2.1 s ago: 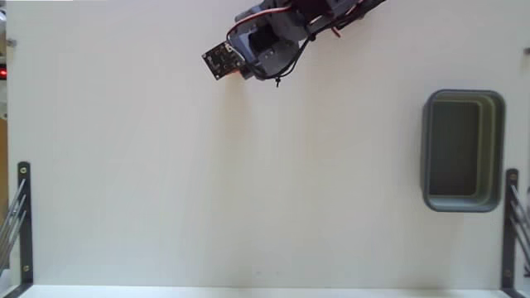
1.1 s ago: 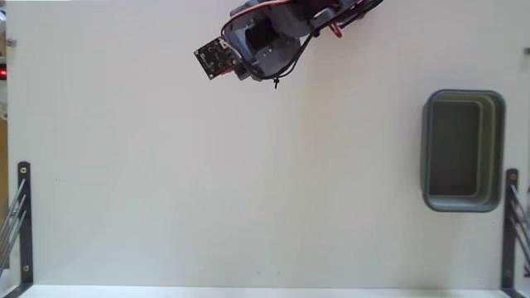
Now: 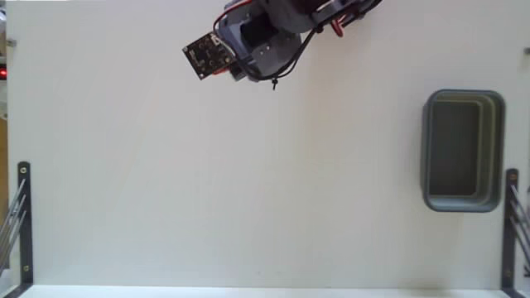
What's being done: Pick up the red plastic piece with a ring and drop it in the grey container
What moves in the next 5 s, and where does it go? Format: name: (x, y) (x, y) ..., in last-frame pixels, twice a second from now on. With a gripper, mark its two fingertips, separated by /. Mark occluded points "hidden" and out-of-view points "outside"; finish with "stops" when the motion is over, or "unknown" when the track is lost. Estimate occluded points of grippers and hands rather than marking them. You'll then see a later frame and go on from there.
red plastic piece with a ring: (229, 62) (228, 62) hidden hidden hidden (355, 178) (425, 182) (469, 174) (475, 170) (473, 167) (472, 165)
gripper: (238, 60)/(239, 59) (237, 59)/(239, 59) (238, 61)/(239, 60) (254, 93)/(255, 92) (296, 140)/(296, 138) (364, 172)/(364, 171) (436, 175)/(435, 173) (481, 163)/(480, 161) (489, 160)/(488, 158) (489, 160)/(488, 158) (490, 158)/(449, 104)

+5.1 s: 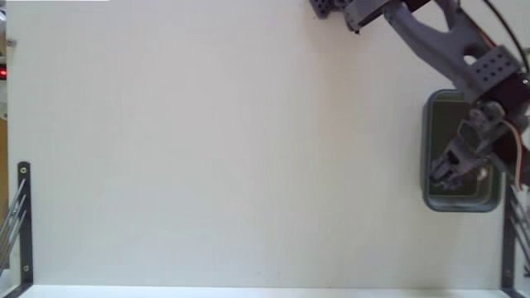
red plastic piece with a ring: (471, 165) (457, 165) (446, 166) stops
gripper: (492, 157)/(444, 96) (492, 157)/(443, 95) (492, 157)/(443, 95) (492, 157)/(443, 95) (492, 157)/(443, 95) (480, 160)/(435, 95) (452, 158)/(416, 89) (416, 151)/(393, 80) (385, 139)/(374, 68) (365, 127)/(364, 58) (361, 123)/(361, 56)

